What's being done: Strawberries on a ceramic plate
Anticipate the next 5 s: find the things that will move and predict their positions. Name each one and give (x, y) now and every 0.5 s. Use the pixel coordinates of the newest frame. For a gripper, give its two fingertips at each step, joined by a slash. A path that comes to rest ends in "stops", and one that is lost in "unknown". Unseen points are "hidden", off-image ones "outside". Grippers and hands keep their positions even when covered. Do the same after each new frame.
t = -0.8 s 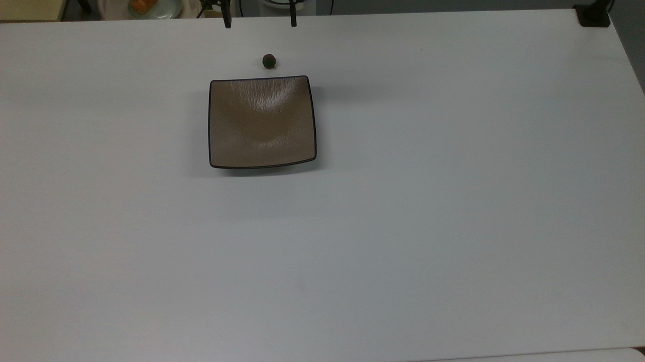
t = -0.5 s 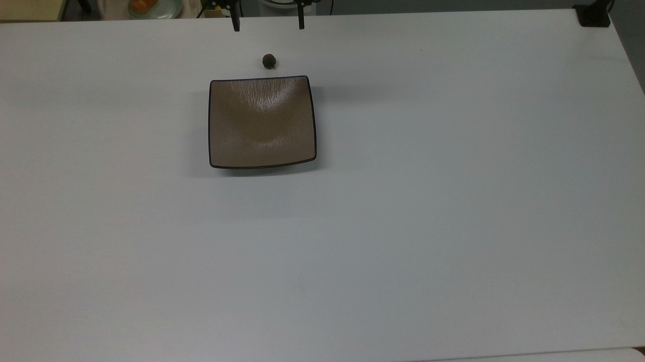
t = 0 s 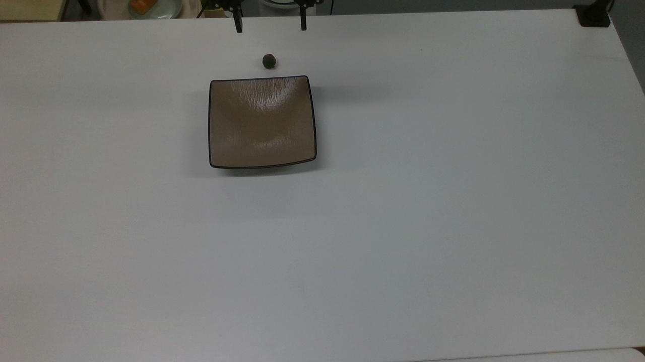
small dark strawberry: (269, 61) (269, 61) (269, 61) (269, 61) (269, 61) (269, 61) (269, 61) (269, 61) (269, 61) (268, 56) (267, 29)
gripper: (243, 30)/(299, 28) (246, 35)/(301, 33) (253, 24)/(297, 2) (261, 23)/outside (271, 46)/(306, 24) (271, 58)/(305, 38) (263, 61)/(295, 43) (257, 62)/(282, 47) (263, 59)/(274, 53) (262, 55)/(273, 49) (260, 26)/(272, 20)

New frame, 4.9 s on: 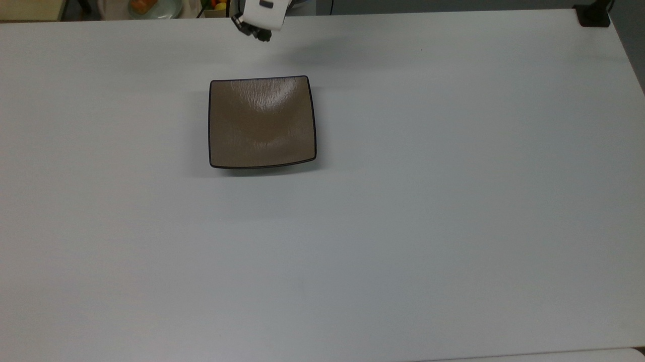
small dark strawberry: (264, 34) (281, 3) (272, 9) (261, 55) (260, 92) (260, 125) (271, 131) stops
gripper: (258, 32)/(269, 26) outside (264, 10)/(278, 3) (252, 56)/(266, 49) (249, 97)/(263, 90) (252, 123)/(264, 117) (257, 129)/(275, 119) (244, 129)/(282, 109) (235, 62)/(286, 54) (254, 6)/(310, 0) (264, 5)/(321, 2)

